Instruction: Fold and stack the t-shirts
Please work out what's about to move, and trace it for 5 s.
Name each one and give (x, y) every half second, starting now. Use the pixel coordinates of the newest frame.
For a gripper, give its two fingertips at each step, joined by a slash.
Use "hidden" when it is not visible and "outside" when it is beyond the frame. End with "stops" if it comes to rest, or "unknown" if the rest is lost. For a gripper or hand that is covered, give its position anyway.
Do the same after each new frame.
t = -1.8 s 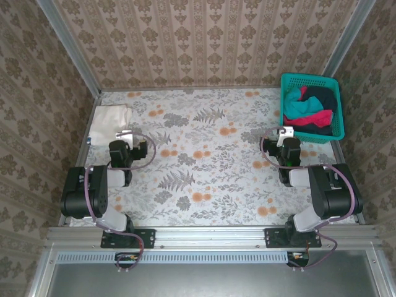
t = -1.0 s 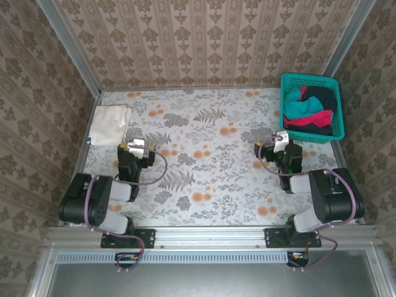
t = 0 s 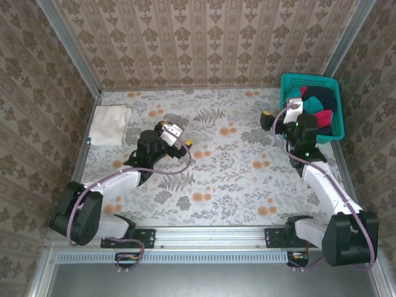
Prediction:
teal t-shirt: (301, 105) (301, 105) (301, 105) (302, 100) (273, 84) (223, 121) (218, 123) (213, 126) (213, 126) (213, 126) (209, 126)
robot's left gripper: (171, 125)/(188, 140) (194, 133)/(209, 150) (203, 137)/(217, 155) (203, 136)/(217, 153) (203, 135)/(218, 152) (189, 136)/(205, 151) (169, 138)/(188, 148) (170, 140)/(189, 147) (168, 143)/(187, 140) (182, 150)/(195, 142) (195, 146)/(196, 145)
robot's right gripper: (266, 112)/(290, 109) (292, 100)/(309, 109) (299, 105)/(299, 105) (306, 73)/(307, 73) (286, 35)/(287, 35) (229, 55)/(229, 55) (236, 91)/(255, 91) (253, 108)/(272, 113) (259, 113)/(278, 119) (251, 110)/(271, 115) (250, 114)/(269, 119)

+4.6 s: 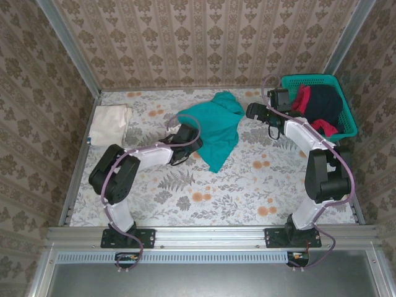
teal t-shirt: (213, 126) (208, 126) (200, 128) (190, 133) (191, 137) (194, 139) (196, 141) (199, 137) (194, 130) stops
robot's left gripper: (185, 148)/(197, 141) (194, 144)/(194, 144) (161, 136)/(161, 136) (157, 146)/(157, 146) (137, 133)/(137, 133) (125, 126)/(125, 126) (134, 143)/(134, 143) (137, 143)/(137, 143) (127, 139)/(145, 128) (141, 164)/(151, 154) (147, 164)/(154, 155)
robot's right gripper: (251, 111)/(271, 117) (249, 114)/(268, 119) (231, 128)/(250, 131) (218, 126)/(220, 126) (238, 89)/(238, 89) (246, 89)/(247, 89) (235, 106)/(236, 106) (221, 105)/(221, 105) (221, 106)/(239, 106) (231, 125)/(249, 127) (232, 124)/(250, 127)

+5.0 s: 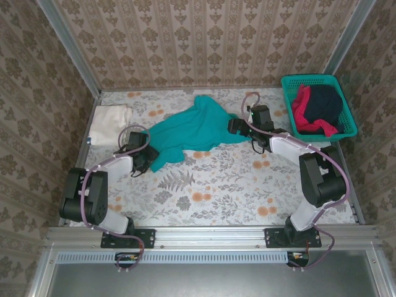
robot's left gripper: (147, 164)/(154, 155) (151, 159)/(151, 159) (147, 156)/(148, 156) (140, 152)/(140, 152) (139, 153)/(140, 153) (138, 154)/(138, 153) (136, 154)/(136, 154) (136, 155)/(136, 154) (136, 155)/(137, 155) (126, 136)/(127, 136) (98, 107)/(99, 106)
robot's right gripper: (232, 124)/(250, 127) (246, 125)/(261, 130) (249, 135)/(256, 140) (256, 125)/(256, 125) (247, 138)/(261, 143) (256, 138)/(263, 144) (247, 140)/(254, 142) (249, 142)/(259, 143) (252, 143)/(252, 143) (259, 112)/(259, 112) (287, 91)/(288, 91)

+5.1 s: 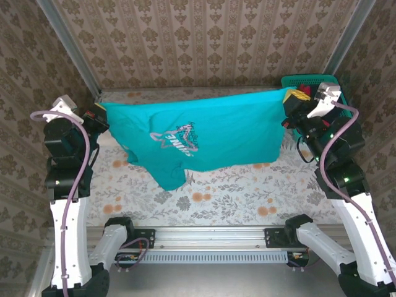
teal t-shirt: (197, 131) (196, 133) (197, 120) (198, 106) (200, 130) (201, 140) stops
robot's left gripper: (98, 105)/(99, 105) (116, 88)/(116, 88) (94, 18)/(94, 18) (133, 123)/(133, 123) (143, 161)/(143, 161) (139, 182)/(143, 177) (139, 159)/(149, 147) (145, 154)/(154, 143) (136, 149)/(149, 135) (137, 177)/(152, 167) (141, 182)/(151, 175)
robot's right gripper: (290, 91)/(290, 91) (263, 79)/(264, 79) (276, 13)/(277, 13) (268, 111)/(268, 111) (267, 156)/(267, 156) (268, 163)/(275, 167) (246, 144)/(262, 148) (240, 142)/(255, 146) (244, 136)/(260, 141) (252, 145)/(268, 150) (252, 145)/(268, 151)

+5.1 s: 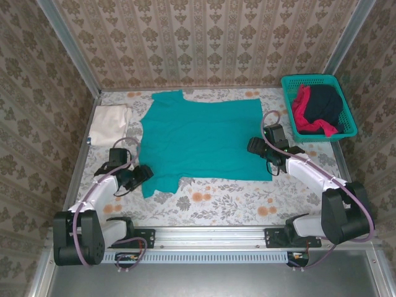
robot's right gripper: (252, 145)/(268, 151) (252, 145)/(268, 151) (263, 152)/(278, 160) (266, 172)/(274, 177) (264, 173)/(271, 178) (263, 171)/(270, 176) (263, 172)/(268, 176) (264, 173)/(271, 177) (265, 175)/(272, 180) (267, 178)/(272, 181) (269, 180)/(269, 180)

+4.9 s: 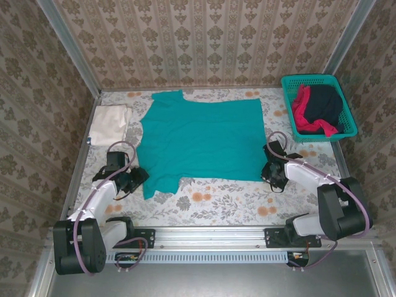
teal t-shirt: (200, 141) (200, 141) (200, 141) (200, 140) (200, 136) (199, 131) (199, 128) (199, 126) stops
robot's left gripper: (139, 183)/(146, 177) (140, 183)/(147, 177) (144, 181)/(146, 179) (144, 178)/(144, 178) (140, 167)/(141, 167) (139, 153)/(139, 153) (140, 141)/(140, 141) (139, 133)/(139, 133) (142, 127)/(142, 127) (145, 128)/(145, 128) (142, 136)/(153, 123)
robot's right gripper: (268, 180)/(271, 182) (269, 180)/(269, 180) (268, 179)/(268, 179) (271, 172)/(271, 172) (270, 156)/(271, 156) (269, 143)/(269, 143) (266, 138)/(266, 138) (264, 133)/(265, 133) (263, 128)/(263, 128) (263, 127)/(263, 127) (260, 127)/(271, 133)

